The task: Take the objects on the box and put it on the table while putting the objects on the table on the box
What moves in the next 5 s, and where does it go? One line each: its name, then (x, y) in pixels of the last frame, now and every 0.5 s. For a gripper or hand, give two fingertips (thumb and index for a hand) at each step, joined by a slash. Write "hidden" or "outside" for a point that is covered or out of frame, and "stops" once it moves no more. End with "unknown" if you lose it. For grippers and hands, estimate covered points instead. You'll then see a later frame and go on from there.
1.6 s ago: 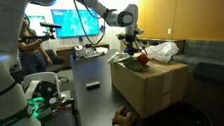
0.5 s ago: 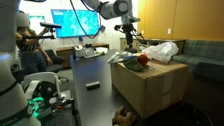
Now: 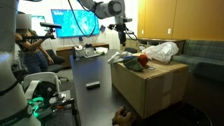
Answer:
white cloth: (119, 57) (119, 57) (119, 57) (120, 57) (120, 56) (120, 51) (118, 45) (112, 47) (106, 57) (104, 68) (102, 80)
human hand on the left: (48, 33)/(51, 34) (47, 36)/(50, 37) (46, 38)/(49, 39) (46, 37)/(49, 38) (46, 33)/(49, 34) (45, 27)/(48, 28) (42, 22)/(45, 23) (33, 21)/(36, 22) (25, 22)/(29, 23) (24, 27)/(27, 28) (24, 33)/(27, 35)
gripper: (125, 46)/(122, 44) (122, 54)/(119, 51) (123, 58)/(120, 56) (123, 59)/(121, 57) (122, 57)/(122, 57) (122, 51)/(121, 51) (120, 42)/(119, 42) (114, 43)/(113, 43) (107, 53)/(106, 53) (102, 67)/(101, 66) (104, 77)/(104, 76)

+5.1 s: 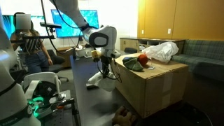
white cloth: (102, 82) (101, 85) (100, 90) (99, 97) stops
human hand on the left: (24, 34)/(27, 35) (22, 34)/(26, 35) (21, 33)/(24, 34) (21, 32)/(24, 34) (21, 32)/(25, 34) (19, 34)/(23, 35) (18, 36)/(22, 37) outside outside outside outside
human hand on the right: (49, 64)/(52, 65) (49, 64)/(52, 65) (49, 64)/(52, 65) (49, 64)/(52, 65) (47, 64)/(50, 65) (42, 62)/(44, 64) (39, 61)/(42, 63) stops
gripper: (104, 78)/(104, 77) (103, 84)/(103, 83) (102, 86)/(102, 83) (102, 87)/(102, 80) (101, 83)/(99, 77) (96, 83)/(94, 78) (91, 84)/(89, 79) (90, 84)/(88, 79) (93, 84)/(90, 79) (94, 87)/(91, 82) (94, 88)/(92, 84)

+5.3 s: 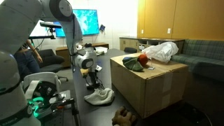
black whiteboard eraser: (93, 86) (92, 84) (92, 75) (97, 63) (107, 51) (114, 46) (121, 44) (126, 42) (129, 43) (133, 49) (136, 52)
human hand on the left: outside outside (30, 28)/(33, 29) (39, 26)/(42, 27) (44, 28)/(47, 29) (47, 29)/(51, 31) (51, 31)/(54, 32) (54, 33)/(57, 34) (56, 36)/(59, 37) (58, 39)/(61, 40) (57, 39)/(60, 40)
human hand on the right: (39, 61)/(42, 63) (39, 62)/(41, 64) (42, 62)/(45, 64) (46, 62)/(49, 63) (48, 62)/(51, 64) (48, 62)/(51, 64) (48, 62)/(51, 64) (48, 62)/(51, 64) (49, 62)/(52, 63) stops
gripper: (94, 87)/(93, 84) (93, 86)/(91, 83) (93, 78)/(91, 76) (99, 63)/(96, 62) (109, 51)/(106, 50) (119, 46)/(115, 47) (127, 43)/(121, 46) (131, 41)/(125, 45) (133, 42)/(128, 45) (137, 47)/(132, 49) (141, 49)/(136, 51)

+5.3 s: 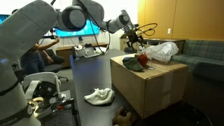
human hand on the left: (57, 38)/(59, 39) (52, 31)/(56, 33) (47, 28)/(50, 29) (44, 27)/(47, 29) (46, 29)/(49, 31) (49, 34)/(52, 35) (53, 36)/(56, 37) (54, 38)/(58, 39) (54, 40)/(58, 41) (53, 39)/(56, 40) (49, 33)/(52, 34)
gripper: (143, 47)/(135, 50) (144, 43)/(135, 47) (146, 35)/(138, 39) (146, 39)/(138, 42) (145, 43)/(137, 45) (147, 46)/(139, 45) (151, 48)/(143, 47) (154, 48)/(146, 46) (158, 50)/(150, 48) (157, 53)/(154, 53) (156, 53)/(155, 52)

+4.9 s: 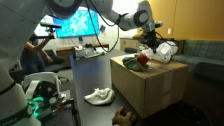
white plastic bag: (161, 53) (157, 51) (156, 53) (156, 52) (156, 52) (156, 52) (156, 53) (156, 53) (156, 55) (157, 56) (157, 54)
human hand on the left: (49, 34)/(53, 35) (47, 26)/(50, 27) (43, 18)/(46, 20) (47, 25)/(50, 26) (52, 31)/(55, 32) (55, 35)/(59, 36) (57, 39)/(61, 40) (58, 43)/(62, 43) (57, 45)/(61, 46) (56, 43)/(59, 44) (54, 38)/(58, 40)
gripper: (156, 53)/(155, 53) (153, 44)/(152, 44) (144, 33)/(143, 33) (137, 33)/(135, 33) (141, 39)/(135, 39) (151, 44)/(142, 44) (159, 48)/(148, 47) (160, 53)/(149, 52) (160, 60)/(149, 59) (159, 63)/(150, 61) (157, 59)/(154, 59)

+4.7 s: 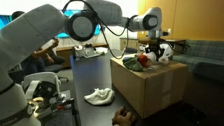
white plastic bag: (157, 55) (157, 53) (151, 44) (141, 37) (124, 45) (107, 55) (97, 66) (94, 72) (92, 73) (90, 74) (90, 78)
human hand on the left: (55, 41)/(58, 42) (54, 37)/(57, 38) (49, 33)/(52, 34) (42, 28)/(46, 29) (34, 28)/(38, 29) (26, 29)/(30, 30) (23, 32)/(27, 34) (25, 35)/(28, 36) (25, 35)/(28, 36) (25, 35)/(28, 36) (24, 29)/(27, 30)
human hand on the right: (50, 62)/(53, 64) (50, 62)/(53, 63) (49, 62)/(53, 64) (49, 63)/(52, 64) (48, 63)/(51, 64) (44, 63)/(47, 64) (40, 63)/(42, 64) (38, 62)/(41, 64) stops
gripper: (158, 62)/(151, 61) (156, 57)/(155, 57) (153, 48)/(152, 48) (141, 42)/(140, 42) (123, 47)/(122, 47) (106, 57)/(106, 57) (95, 70)/(94, 70) (95, 74)/(94, 74) (93, 75)/(92, 75) (89, 76)/(89, 76) (92, 74)/(87, 74)

